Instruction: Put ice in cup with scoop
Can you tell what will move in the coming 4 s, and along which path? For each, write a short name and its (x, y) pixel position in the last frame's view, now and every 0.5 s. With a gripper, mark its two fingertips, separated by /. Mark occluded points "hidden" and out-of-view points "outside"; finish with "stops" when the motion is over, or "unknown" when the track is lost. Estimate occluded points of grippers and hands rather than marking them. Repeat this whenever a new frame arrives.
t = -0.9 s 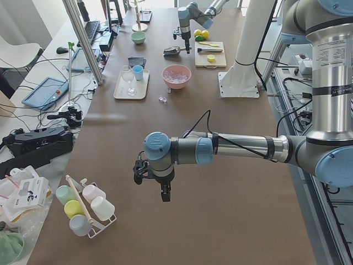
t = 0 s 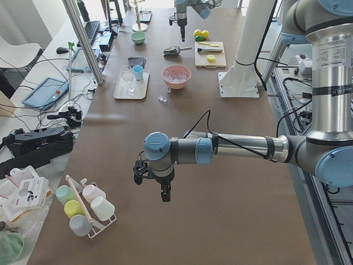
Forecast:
robot's right gripper: (183, 39)/(183, 33) (182, 28)/(181, 21) (181, 13)/(180, 7) (182, 3)/outside (182, 0)/outside stops

